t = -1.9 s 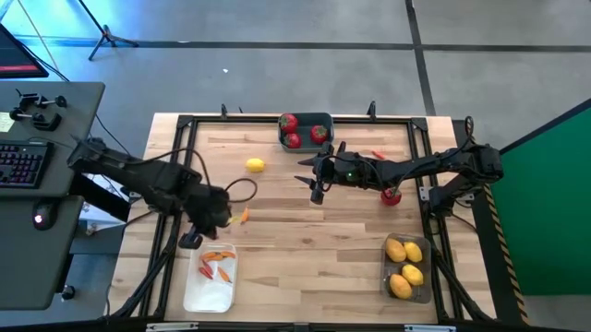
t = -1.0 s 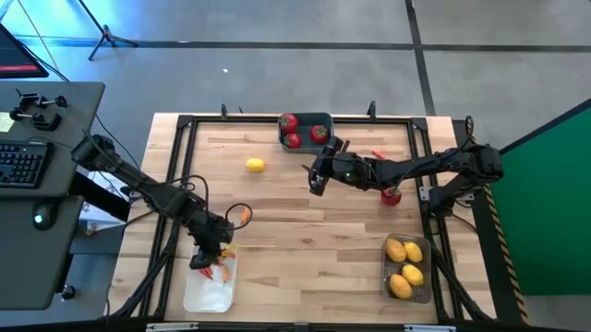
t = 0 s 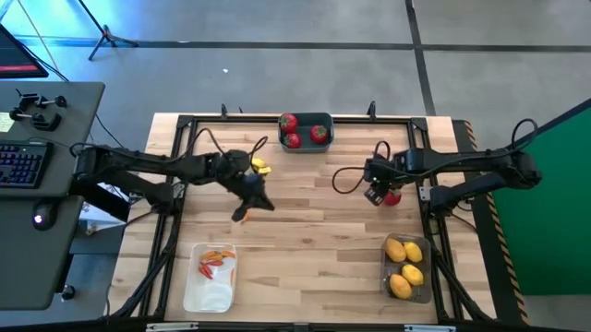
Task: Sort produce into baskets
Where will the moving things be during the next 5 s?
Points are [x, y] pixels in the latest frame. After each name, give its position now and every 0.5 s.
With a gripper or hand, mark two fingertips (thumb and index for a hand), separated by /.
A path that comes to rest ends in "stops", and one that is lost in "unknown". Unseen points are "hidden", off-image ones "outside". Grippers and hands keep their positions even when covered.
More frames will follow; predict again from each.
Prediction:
robot's left gripper: [273, 210]/[273, 210] [289, 201]/[289, 201] [291, 194]/[291, 194] [282, 179]/[282, 179] [282, 178]/[282, 178] [282, 178]/[282, 178] [282, 178]/[282, 178] [282, 178]/[282, 178] [282, 178]/[282, 178] [282, 176]/[282, 176] [275, 174]/[275, 174]
robot's right gripper: [375, 186]/[383, 178] [389, 192]/[397, 185] [388, 194]/[393, 188] [392, 191]/[393, 189] [391, 193]/[394, 190] [391, 192]/[394, 189] [389, 193]/[393, 189] [390, 193]/[395, 188] [392, 196]/[396, 192] [383, 187]/[383, 187] [380, 186]/[382, 183]

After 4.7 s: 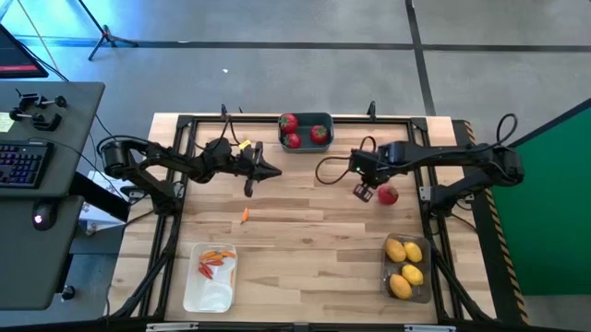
red strawberry: [388, 195] [387, 194] [387, 192] [376, 185] [346, 162] [322, 127] [319, 119] [316, 123] [311, 129] stops
hand on the right: outside outside outside outside outside [347, 314]/[356, 308] [346, 312]/[357, 306] [337, 314]/[345, 307] [323, 318]/[325, 312] [325, 317]/[327, 311] [319, 319]/[322, 314]
robot's left gripper: [282, 173]/[282, 173] [273, 175]/[273, 175] [273, 177]/[273, 177] [273, 174]/[273, 174] [260, 165]/[260, 165] stops
robot's right gripper: [368, 180]/[368, 180] [384, 196]/[392, 187] [382, 201]/[392, 185] [386, 203]/[394, 189] [345, 170]/[352, 160] [317, 130]/[323, 119] [319, 128]/[325, 118] [314, 135]/[323, 117] [294, 122]/[296, 118] [298, 123]/[298, 123] [291, 124]/[291, 124]

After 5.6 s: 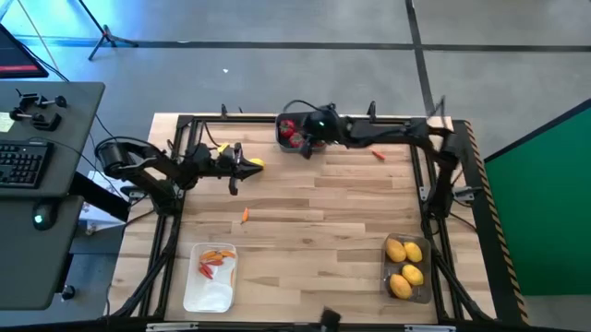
red chili pepper: [378, 155] hidden hidden [377, 155] [357, 165] [307, 194] [255, 225] [231, 247] [229, 258] [231, 265] [232, 267]
robot's left gripper: [263, 168]/[263, 168] [269, 168]/[269, 168] [269, 169]/[269, 169] [269, 169]/[269, 169] [267, 159]/[267, 159] stops
robot's right gripper: [299, 132]/[299, 132] [354, 151]/[354, 151] [375, 159]/[383, 155] [379, 161]/[385, 158] [361, 166]/[361, 166] [312, 195]/[312, 195] [264, 226]/[264, 226] [237, 249]/[237, 249] [236, 253]/[235, 248] [242, 235]/[241, 227] [258, 221]/[258, 221]

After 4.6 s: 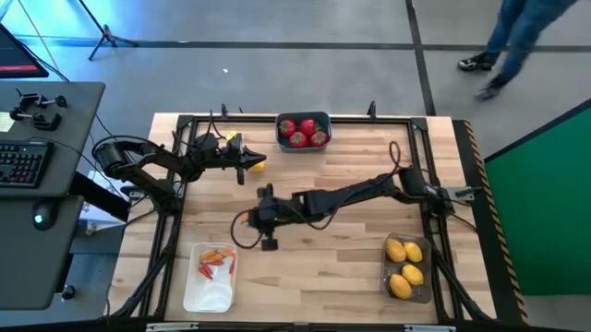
yellow lemon: [256, 165] [256, 165] [256, 165] [256, 165] [258, 165] [263, 164] [268, 165] stops
robot's left gripper: [266, 157]/[266, 157] [266, 160]/[266, 160] [267, 169]/[267, 170] [258, 157]/[259, 167] [257, 160]/[258, 172] [261, 160]/[263, 168] [277, 161]/[278, 168] [276, 163]/[277, 170] [279, 170]/[278, 179] [276, 164]/[274, 173] [275, 161]/[272, 172]
robot's right gripper: [247, 225]/[247, 222] [261, 220]/[261, 220] [287, 209]/[287, 209] [297, 203]/[297, 203] [297, 204]/[297, 204] [298, 203]/[298, 203] [298, 201]/[298, 201] [294, 198]/[294, 198] [282, 198]/[284, 189] [270, 187]/[275, 170] [264, 180]/[269, 162]

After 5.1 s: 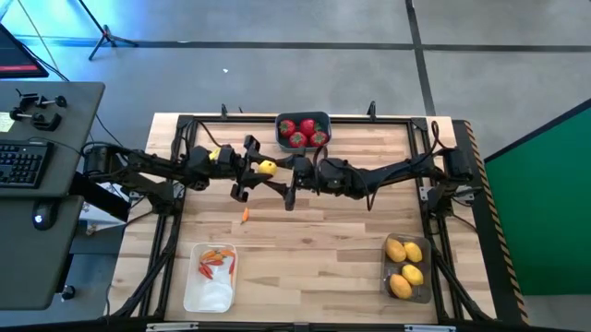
yellow lemon: [267, 169] [268, 167] [270, 166] [269, 165] [265, 163] [267, 167] [273, 168] [297, 181] [337, 209] [375, 249] [401, 265]
robot's right gripper: [264, 180]/[269, 162] [266, 175]/[267, 168] [267, 175]/[268, 171] [266, 181]/[269, 170] [265, 178]/[271, 163] [265, 176]/[269, 163] [269, 175]/[271, 168] [295, 187]/[298, 180] [341, 217]/[344, 211] [383, 261]/[386, 255] [407, 279]/[412, 275]

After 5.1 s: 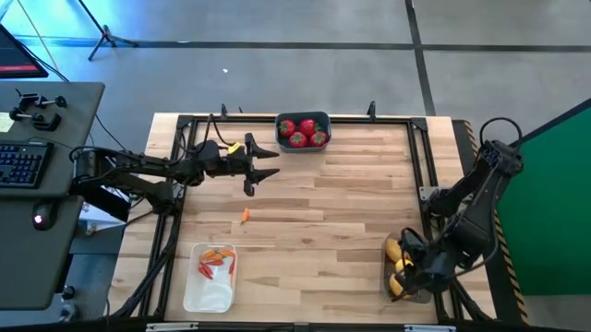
robot's left gripper: [279, 155]/[280, 169] [279, 155]/[280, 168] [278, 152]/[280, 165] [279, 154]/[280, 166] [276, 161]/[277, 172] [266, 178]/[267, 183] [253, 188]/[254, 190] [243, 202]/[247, 206] [239, 209]/[245, 214] [242, 213]/[246, 217] [242, 213]/[248, 219]
robot's right gripper: [409, 280]/[414, 275] [408, 280]/[415, 277] [400, 267]/[405, 262] [397, 275]/[408, 261] [395, 259]/[398, 254] [358, 231]/[358, 230] [319, 214]/[319, 214] [316, 207]/[316, 207] stops

